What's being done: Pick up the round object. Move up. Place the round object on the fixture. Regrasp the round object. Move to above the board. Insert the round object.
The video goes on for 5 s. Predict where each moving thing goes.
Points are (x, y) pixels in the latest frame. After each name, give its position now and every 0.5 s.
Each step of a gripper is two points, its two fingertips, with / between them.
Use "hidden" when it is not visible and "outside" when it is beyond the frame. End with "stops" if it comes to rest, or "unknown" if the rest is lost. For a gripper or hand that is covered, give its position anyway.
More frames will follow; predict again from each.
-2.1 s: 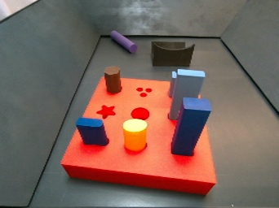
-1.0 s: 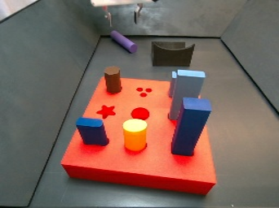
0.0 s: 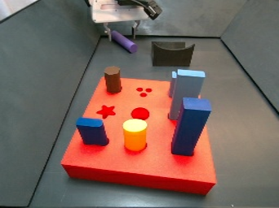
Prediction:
purple cylinder: (123, 42) (123, 42) (123, 42) (123, 41) (122, 40) (121, 39) (121, 31) (121, 22) (122, 14) (123, 5) (124, 0)
gripper: (133, 39)/(112, 41) (133, 40)/(113, 43) (131, 43)/(111, 46) (125, 44)/(116, 46) (125, 44)/(116, 46) (126, 41)/(117, 43) (124, 32)/(115, 33) (125, 24)/(115, 26) (125, 15)/(115, 17) (124, 4)/(113, 6) outside

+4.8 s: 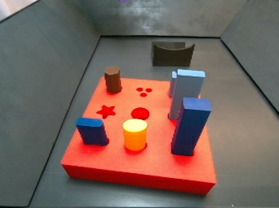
purple cylinder: (123, 0) (125, 0) (137, 4) (150, 5) (161, 2) (169, 1) (175, 3) (175, 17) (175, 35) (176, 42) (175, 42)
gripper: outside (132, 0)/(120, 1) (144, 5)/(131, 6) (157, 6)/(143, 7) (167, 6)/(153, 6) (176, 5)/(163, 6) (185, 5)/(171, 6) (183, 21)/(170, 22) (181, 43)/(169, 43) (180, 50)/(169, 49) (190, 41)/(163, 41)

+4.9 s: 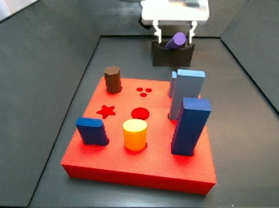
gripper: (189, 43)/(163, 43) (193, 25)/(165, 24) (202, 7)/(170, 5) outside outside outside outside outside outside (197, 10)/(166, 9) (193, 32)/(164, 32)

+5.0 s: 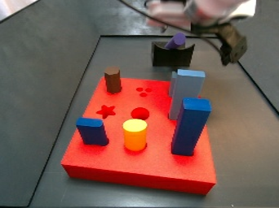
purple cylinder: (175, 42) (174, 42) (178, 23) (181, 5) hidden hidden (144, 0) (142, 1) (139, 2) (156, 21) (154, 44)
gripper: (193, 32)/(164, 32) (183, 44)/(170, 44) (187, 25)/(174, 25) outside outside outside outside outside outside outside (167, 44)/(142, 41)

